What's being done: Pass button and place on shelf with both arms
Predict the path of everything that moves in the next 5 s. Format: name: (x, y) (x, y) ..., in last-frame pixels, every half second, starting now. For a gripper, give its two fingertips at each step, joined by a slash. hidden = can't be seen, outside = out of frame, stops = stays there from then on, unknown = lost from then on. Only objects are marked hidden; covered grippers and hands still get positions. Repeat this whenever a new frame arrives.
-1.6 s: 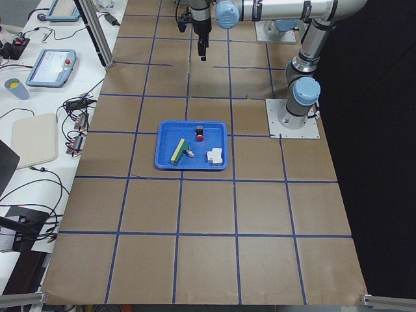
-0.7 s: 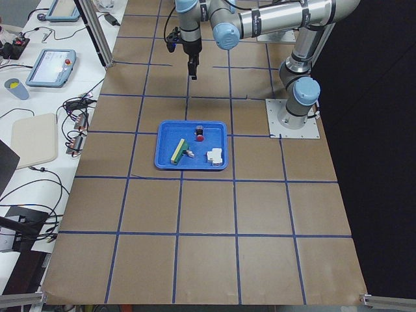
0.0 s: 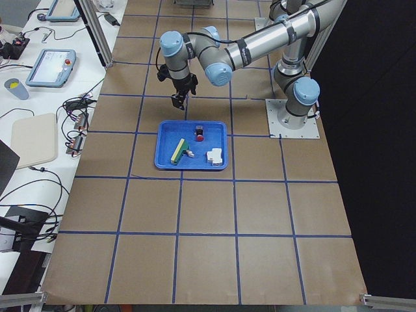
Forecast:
red and black push button: (200, 133) (200, 133) (200, 133) hidden hidden hidden hidden hidden hidden hidden (183, 36)
robot's left gripper: (185, 109)/(195, 95) (182, 123)/(199, 116) (188, 133)/(205, 130) (190, 135)/(207, 133) (191, 139)/(207, 135) (195, 140)/(211, 136) (196, 140)/(208, 137) (191, 133)/(198, 132) (179, 104)/(187, 103) (177, 61)/(184, 61) (184, 24)/(192, 24)

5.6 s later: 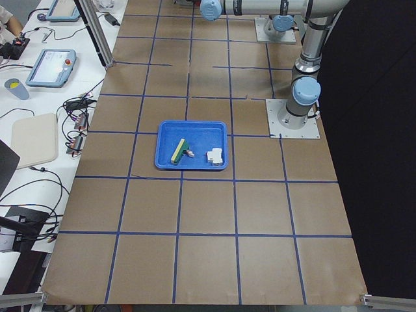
robot's left gripper: (195, 6)/(203, 7) (197, 5)/(204, 6) (197, 4)/(205, 4) (197, 3)/(205, 4) (197, 2)/(204, 3) (197, 2)/(205, 3) (199, 0)/(207, 2) outside/(207, 1) outside/(207, 0) outside outside/(209, 0)

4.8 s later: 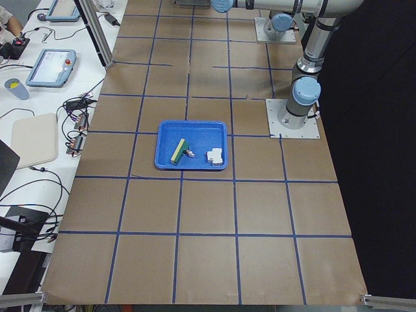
robot's left gripper: outside outside/(209, 2) (193, 25)/(209, 22) (193, 49)/(205, 41) (196, 55)/(207, 46) stops

